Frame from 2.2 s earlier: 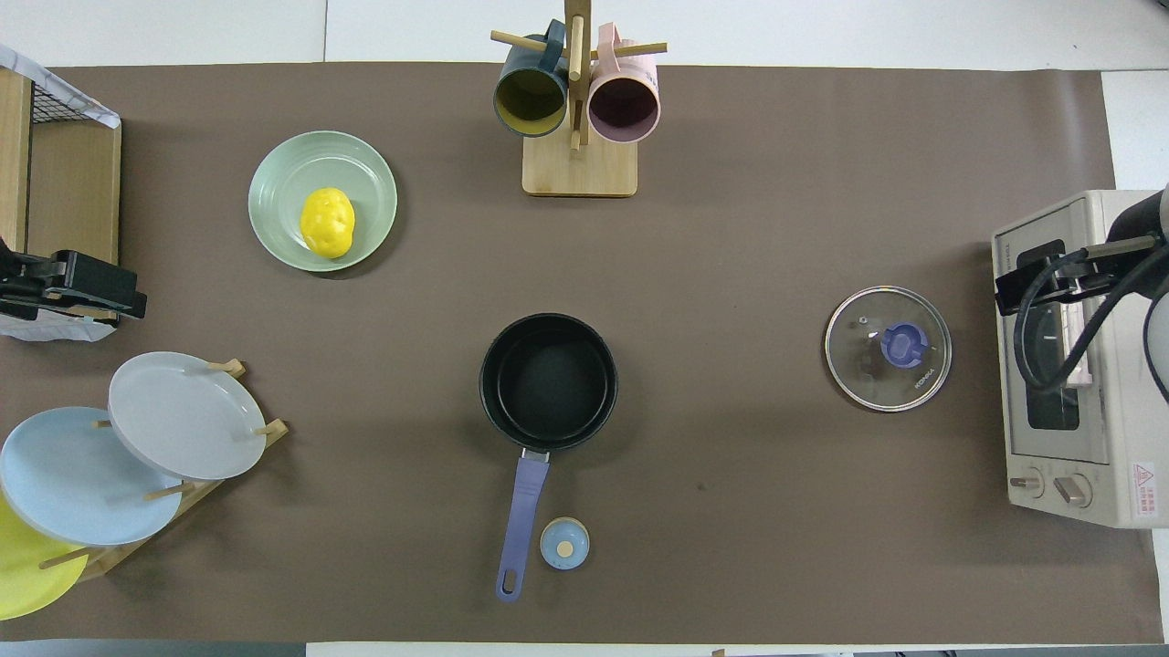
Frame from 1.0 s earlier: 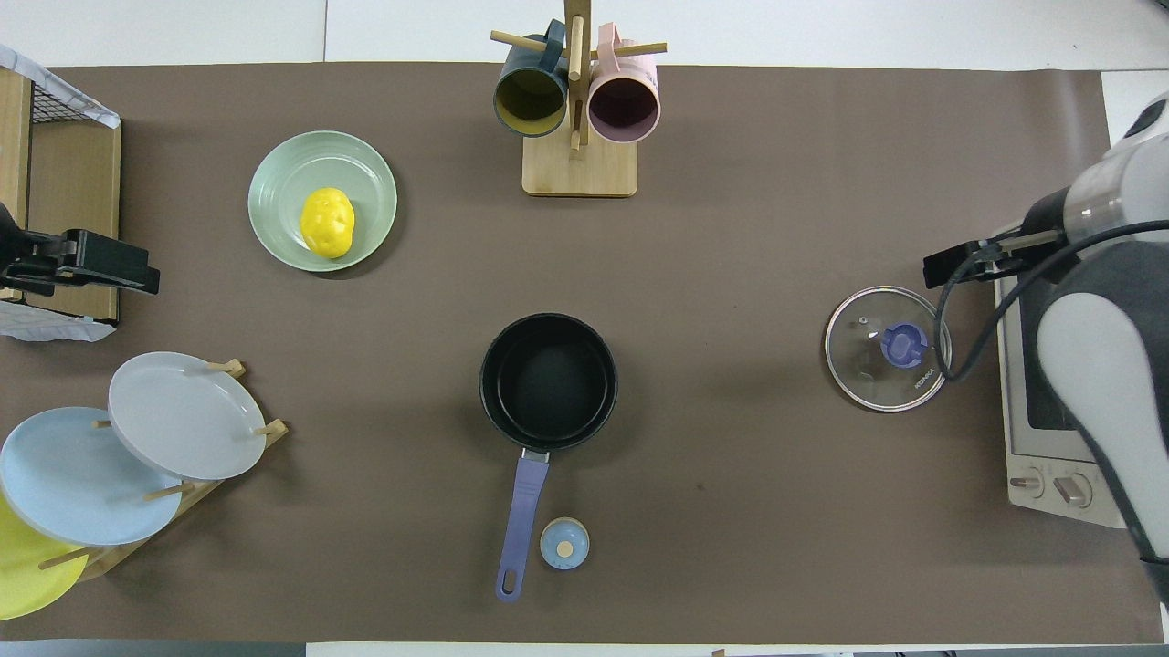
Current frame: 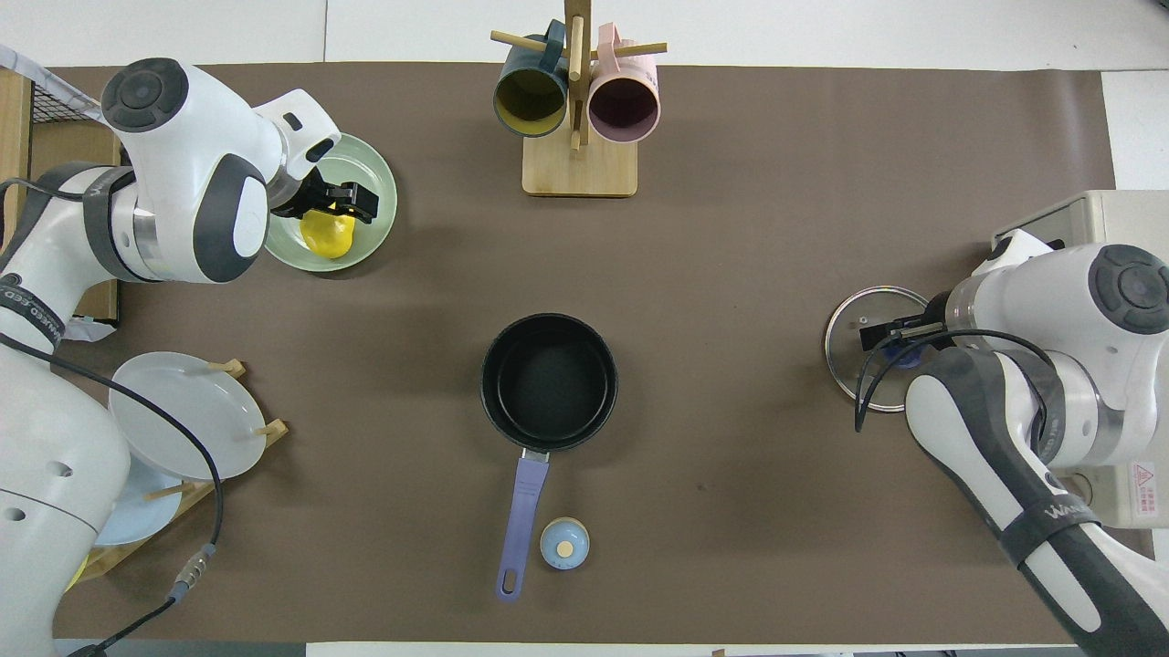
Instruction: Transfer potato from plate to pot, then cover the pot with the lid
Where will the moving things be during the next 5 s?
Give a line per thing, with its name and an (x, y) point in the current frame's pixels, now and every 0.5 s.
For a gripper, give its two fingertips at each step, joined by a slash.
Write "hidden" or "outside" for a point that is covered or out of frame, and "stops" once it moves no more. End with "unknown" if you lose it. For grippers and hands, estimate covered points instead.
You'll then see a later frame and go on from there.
yellow potato: (327, 223) (327, 223) (322, 224) (309, 215) (284, 212) (381, 288) (491, 359) (553, 390) (559, 403) hidden hidden
glass lid with blue knob: (888, 349) (888, 349) (888, 349) (888, 349) (888, 349) (885, 337) (862, 323) (808, 310) (792, 308) stops
robot's left gripper: (364, 212)/(301, 209) (358, 212)/(295, 210) (355, 214)/(294, 215) (330, 206)/(286, 205) (305, 191)/(253, 195) (397, 283)/(338, 290) (527, 348)/(474, 356) (570, 367)/(522, 373) (582, 393)/(536, 396) stops
robot's right gripper: (931, 327)/(866, 338) (928, 336)/(864, 348) (927, 334)/(863, 346) (934, 338)/(871, 351) (926, 339)/(874, 351) (920, 340)/(878, 353) (893, 302)/(848, 319) (835, 290)/(786, 305) (827, 293)/(778, 306) stops

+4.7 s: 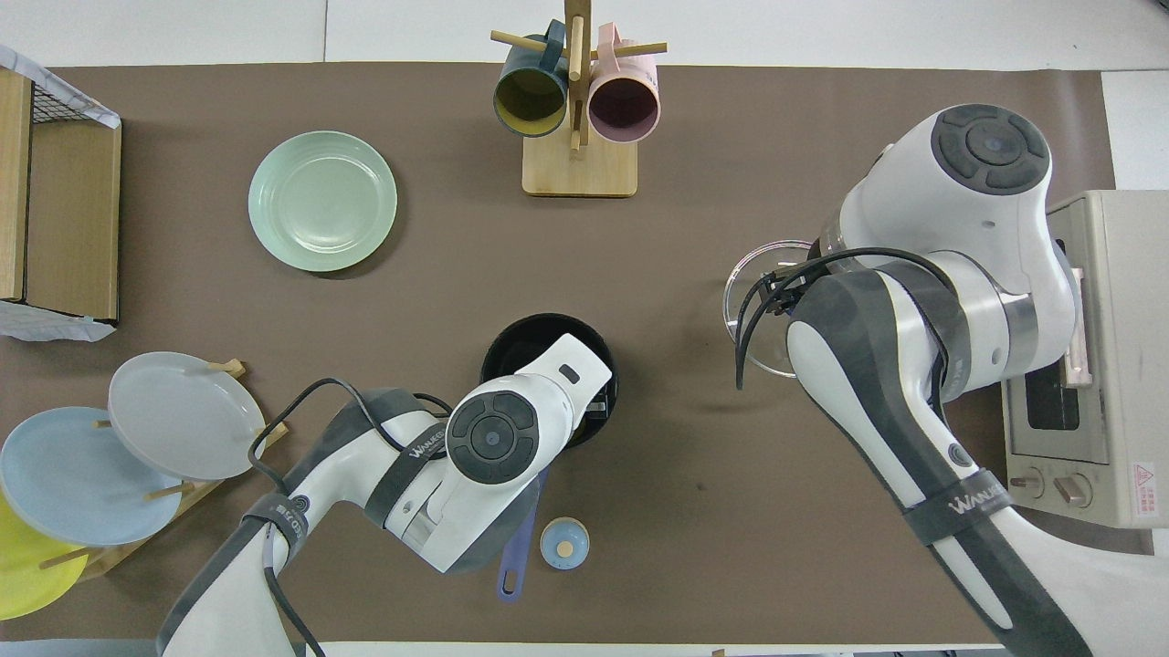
glass lid with blue knob: (793, 308) (786, 309) (780, 310) (666, 322) hidden hidden hidden hidden (550, 374) stops
robot's left gripper: (583, 396)/(538, 398) (579, 397)/(535, 399) (568, 362)/(496, 369) (364, 297)/(272, 313) (148, 299)/(50, 298) (153, 311)/(57, 308) (131, 317)/(28, 315) (156, 310)/(54, 307) (160, 309)/(59, 307) (143, 296)/(41, 296) (144, 297)/(43, 298)
robot's right gripper: (826, 294)/(777, 306) (819, 295)/(769, 306) (815, 294)/(764, 306) (716, 310)/(662, 321) (571, 346)/(519, 358) (568, 345)/(518, 357) (565, 362)/(514, 372) (563, 362)/(512, 371) (569, 372)/(519, 380) (571, 380)/(521, 386) (571, 381)/(520, 386)

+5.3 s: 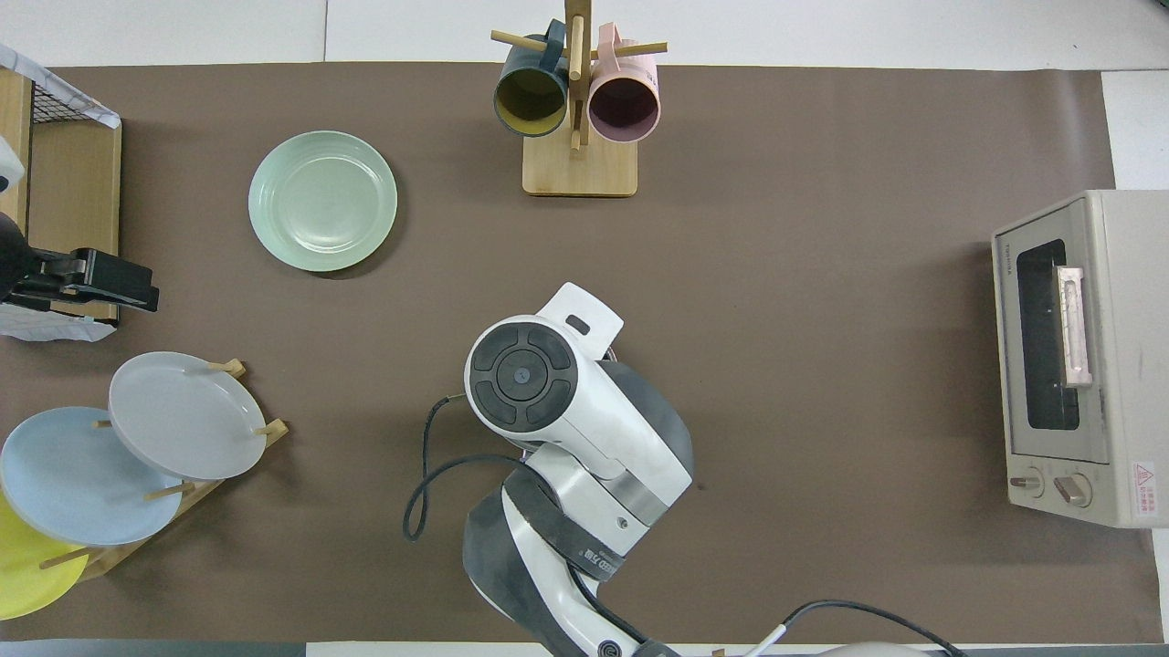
robot's right gripper: (572, 378)/(522, 386) (579, 381)/(522, 390) (603, 356)/(528, 364) (658, 299)/(575, 300) (829, 259)/(737, 271) (1066, 277)/(967, 298) (1105, 301)/(1009, 321) (1136, 304)/(1039, 319) (1130, 297)/(1032, 313) (1146, 294)/(1047, 309) (1138, 291)/(1038, 308)

